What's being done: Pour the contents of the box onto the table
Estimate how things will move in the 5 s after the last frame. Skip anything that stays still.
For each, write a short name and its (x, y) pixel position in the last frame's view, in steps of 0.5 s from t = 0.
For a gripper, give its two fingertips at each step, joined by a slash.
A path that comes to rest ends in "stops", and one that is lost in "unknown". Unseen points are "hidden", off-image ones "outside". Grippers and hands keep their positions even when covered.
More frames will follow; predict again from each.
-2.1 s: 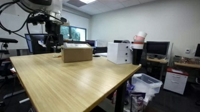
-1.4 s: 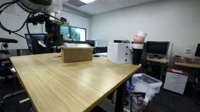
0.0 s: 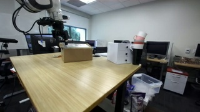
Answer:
gripper: (66, 45)/(59, 44) (65, 41)/(59, 40) (63, 39)/(58, 40) (67, 37)/(64, 42) (68, 37)/(65, 43) (65, 36)/(62, 41) (65, 37)/(62, 41) (67, 40)/(64, 45) (67, 41)/(64, 46) stops

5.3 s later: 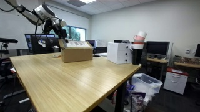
cardboard box: (77, 52) (77, 51) (77, 49) (78, 47) (79, 48) (80, 48) (79, 49) (77, 50) (77, 51) (75, 52) (75, 52)
dark green block: hidden hidden hidden hidden hidden hidden hidden hidden (61, 54) (51, 59) (51, 59)
gripper: (68, 42)/(66, 46) (68, 43)/(67, 44) (69, 39)/(69, 39) (71, 35)/(71, 36) (70, 30)/(70, 31) (69, 33)/(69, 34) (66, 35)/(66, 36) (63, 36)/(62, 37) (61, 39)/(61, 40) (60, 41)/(59, 41) (60, 41)/(59, 41)

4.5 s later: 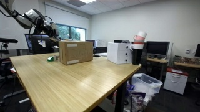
cardboard box: (75, 52) (75, 52) (74, 51) (74, 50) (72, 51) (72, 52) (75, 51) (78, 50) (80, 49) (81, 48) (83, 46)
gripper: (60, 41)/(59, 41) (60, 41)/(59, 41) (59, 43)/(59, 43) (58, 44)/(57, 44) (57, 46)/(56, 46) (57, 46)/(57, 47) (61, 43)/(61, 43) (63, 40)/(63, 41) (64, 36)/(64, 37) (65, 32)/(65, 33) (68, 31)/(68, 32)

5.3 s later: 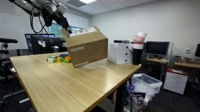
cardboard box: (86, 47) (87, 48) (82, 49) (81, 46) (80, 44) (82, 43) (83, 43) (84, 42) (85, 41) (85, 39) (84, 39)
gripper: (71, 33)/(71, 34) (71, 35)/(71, 35) (68, 36)/(68, 37) (68, 33)/(67, 33) (69, 28)/(68, 28) (70, 27)/(70, 27) (73, 27)/(72, 27) (75, 25)/(74, 25) (76, 24)/(75, 23) (76, 23)/(76, 22) (76, 22)/(76, 21)

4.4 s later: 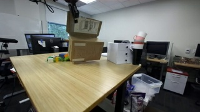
cardboard box: (85, 40) (84, 39) (84, 39) (81, 42) (82, 44) (84, 46) (86, 48) (86, 50) (86, 51) (86, 53) (86, 53)
dark green block: (50, 59) (50, 59) (50, 59) (47, 59) (46, 59) stops
yellow block: (57, 59) (57, 59) (56, 59) (52, 58) (51, 58) stops
blue block: (63, 56) (62, 56) (61, 55) (57, 55) stops
orange block: (67, 56) (65, 56) (63, 56) (59, 56) (58, 56) (57, 56) stops
light green block: (67, 59) (66, 58) (66, 58) (62, 57) (61, 57) (60, 57) stops
gripper: (76, 23)/(76, 23) (76, 22)/(76, 22) (76, 23)/(76, 23) (74, 30)/(74, 30) (74, 36)/(74, 36) (75, 35)/(75, 35) (78, 33)/(77, 33) (77, 33)/(75, 36) (76, 30)/(71, 37) (71, 32)/(65, 38) (66, 34)/(59, 36)

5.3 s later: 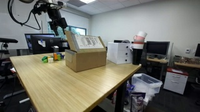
gripper: (65, 35)/(58, 36) (64, 38)/(56, 38) (64, 39)/(56, 40) stops

